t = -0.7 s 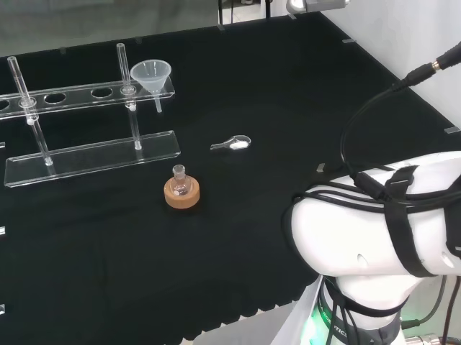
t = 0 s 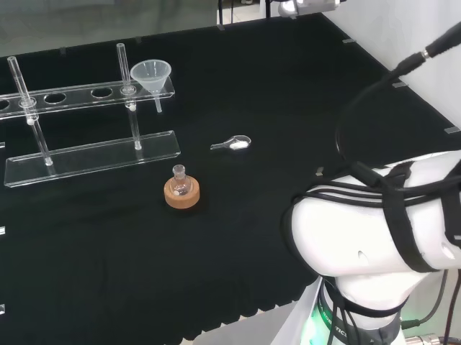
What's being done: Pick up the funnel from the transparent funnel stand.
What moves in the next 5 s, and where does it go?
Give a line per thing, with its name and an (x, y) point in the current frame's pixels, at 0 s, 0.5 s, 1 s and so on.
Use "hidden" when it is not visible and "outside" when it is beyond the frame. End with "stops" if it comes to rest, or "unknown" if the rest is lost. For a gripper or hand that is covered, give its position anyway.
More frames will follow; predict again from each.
robot's hand: outside outside outside outside (131, 7) (120, 22) (111, 33) (119, 55) (120, 68) (124, 73) (128, 70)

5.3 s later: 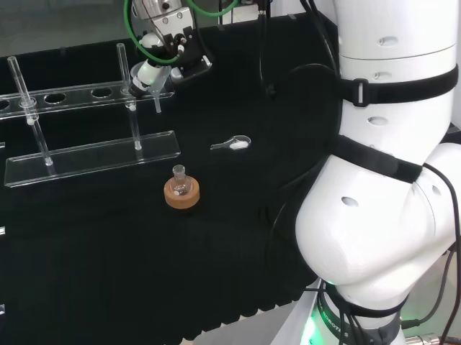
translucent plastic funnel: (152, 79) (153, 80) (153, 80) (153, 80) (154, 80) (155, 78) (154, 77) (154, 73) (155, 66) (157, 59) (159, 53)
robot's hand: (132, 70) (137, 72) (139, 74) (144, 76) (148, 75) (150, 75) (149, 72) (150, 68) (151, 62) (154, 55) (157, 43)

